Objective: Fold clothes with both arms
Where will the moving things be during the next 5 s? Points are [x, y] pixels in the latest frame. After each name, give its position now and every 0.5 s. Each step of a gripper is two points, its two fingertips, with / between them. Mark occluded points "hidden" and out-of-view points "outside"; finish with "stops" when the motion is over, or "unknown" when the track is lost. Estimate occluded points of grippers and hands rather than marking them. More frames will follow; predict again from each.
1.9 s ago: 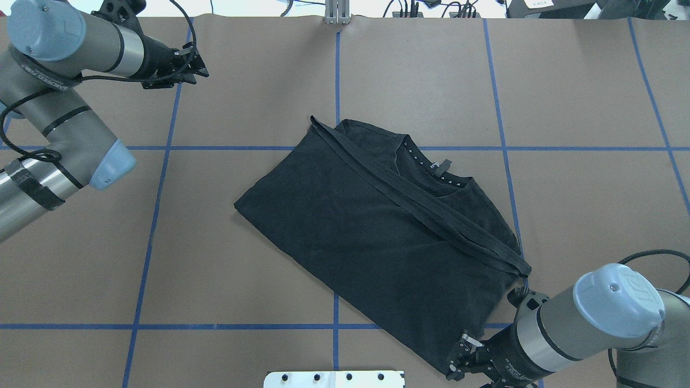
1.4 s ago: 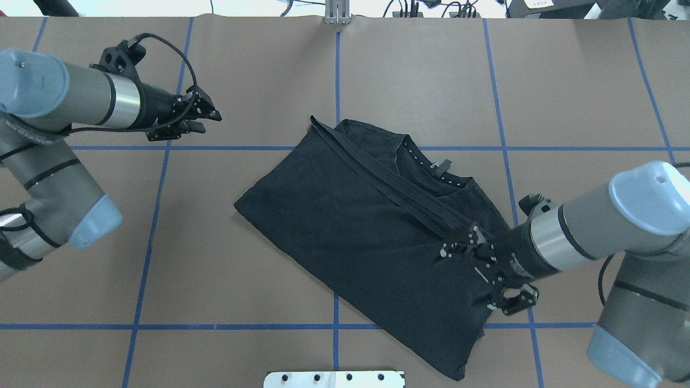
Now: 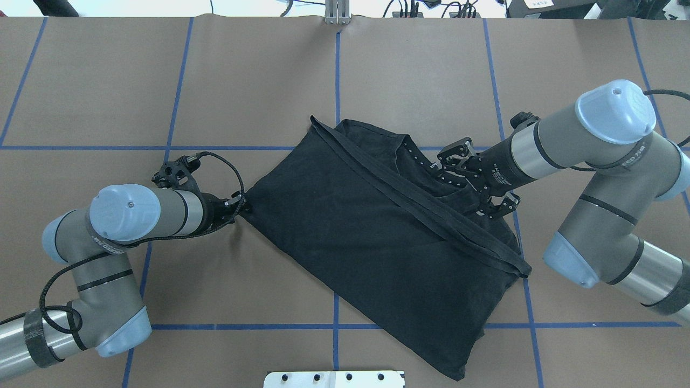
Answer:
black t-shirt: [389, 236] [390, 236] [384, 232] [372, 216] [356, 191] [340, 166] stops
robot's left gripper: [234, 218]/[251, 208] [244, 213]/[249, 210] [242, 197]/[243, 197] [239, 131]/[239, 131] [268, 72]/[269, 71] [281, 48]/[281, 48] [259, 44]/[277, 36] [217, 73]/[249, 60] [201, 84]/[234, 72] stops
robot's right gripper: [434, 176]/[464, 210] [437, 173]/[466, 207] [440, 169]/[468, 203] [443, 163]/[471, 197] [447, 154]/[475, 189] [450, 140]/[477, 176] [425, 134]/[452, 170] [377, 178]/[413, 204] [370, 243]/[409, 242] [365, 260]/[393, 248] [363, 261]/[386, 248]

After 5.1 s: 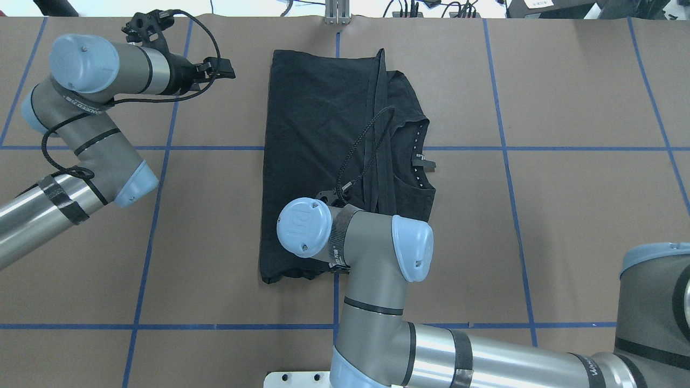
black t-shirt: [340, 167] [340, 167] [340, 168] [348, 180] [350, 184] stops
robot's right gripper: [366, 262]/[387, 249] [372, 265]/[392, 253] [386, 262]/[386, 262] [417, 274]/[418, 274] [410, 277]/[421, 278] [401, 254]/[434, 268] [407, 249]/[435, 270] [414, 249]/[439, 272] [414, 251]/[439, 273] [414, 254]/[437, 275] [419, 260]/[428, 268]

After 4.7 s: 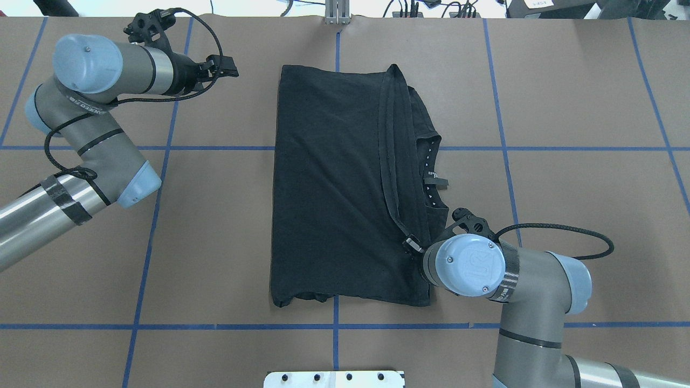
robot's left gripper: [204, 86]/[236, 73] [204, 86]/[236, 73] [208, 92]/[239, 75] [217, 160]/[244, 136] [242, 226]/[268, 201] [256, 277]/[284, 255] [266, 299]/[293, 278] [275, 295]/[291, 282] [275, 295]/[290, 282] [277, 294]/[289, 284] [285, 293]/[285, 292]
robot's right gripper: [415, 255]/[434, 273] [421, 263]/[423, 264] [420, 262]/[421, 264] [427, 264]/[429, 265] stops

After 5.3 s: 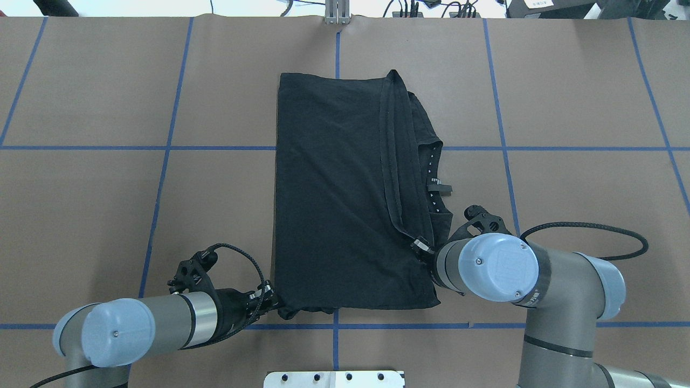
black t-shirt: [354, 195] [352, 211] [351, 189] [351, 163] [351, 146] stops
robot's left gripper: [283, 300]/[283, 300] [275, 316]/[276, 316] [283, 247]/[284, 247] [265, 156]/[265, 155] [260, 119]/[260, 119] [254, 100]/[256, 98] [235, 77]/[252, 58] [220, 74]/[246, 50] [191, 71]/[219, 52] [177, 78]/[206, 61] [178, 78]/[207, 61]
robot's right gripper: [427, 264]/[429, 266] [435, 270]/[436, 272] [432, 213]/[433, 215] [421, 133]/[423, 135] [403, 92]/[404, 94] [395, 76]/[400, 82] [398, 47]/[422, 74] [380, 76]/[407, 103] [340, 126]/[353, 134] [327, 145]/[327, 145] [322, 145]/[322, 145]

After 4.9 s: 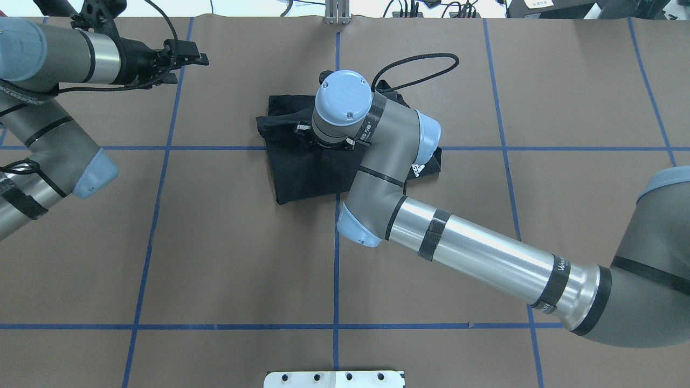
robot's left gripper: [178, 78]/[207, 61] [178, 78]/[207, 61] [175, 79]/[204, 62] [168, 85]/[197, 68] [165, 87]/[194, 70] [147, 82]/[176, 66] [137, 80]/[166, 64] [131, 83]/[160, 66] stops
robot's right gripper: [322, 145]/[322, 145] [317, 136]/[317, 136] [313, 104]/[313, 104] [308, 52]/[308, 52] [296, 70]/[296, 70] [300, 125]/[300, 125] [296, 118]/[296, 118] [295, 73]/[295, 73] [295, 57]/[295, 57] [337, 82]/[337, 82] [359, 101]/[359, 101]

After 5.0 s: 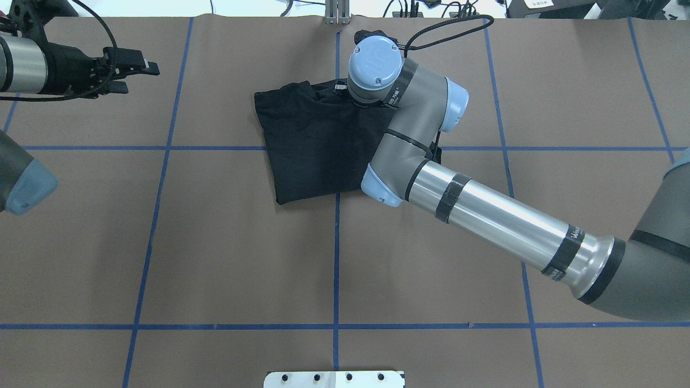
robot's left gripper: [128, 87]/[157, 70] [128, 86]/[157, 69] [128, 86]/[157, 69] [119, 87]/[150, 73] [65, 92]/[101, 89] outside/[11, 110] outside outside outside outside outside
robot's right gripper: [359, 101]/[359, 101] [343, 85]/[343, 85] [354, 60]/[354, 60] [426, 64]/[426, 64] [553, 60]/[553, 60] [660, 92]/[680, 88] outside outside outside outside outside

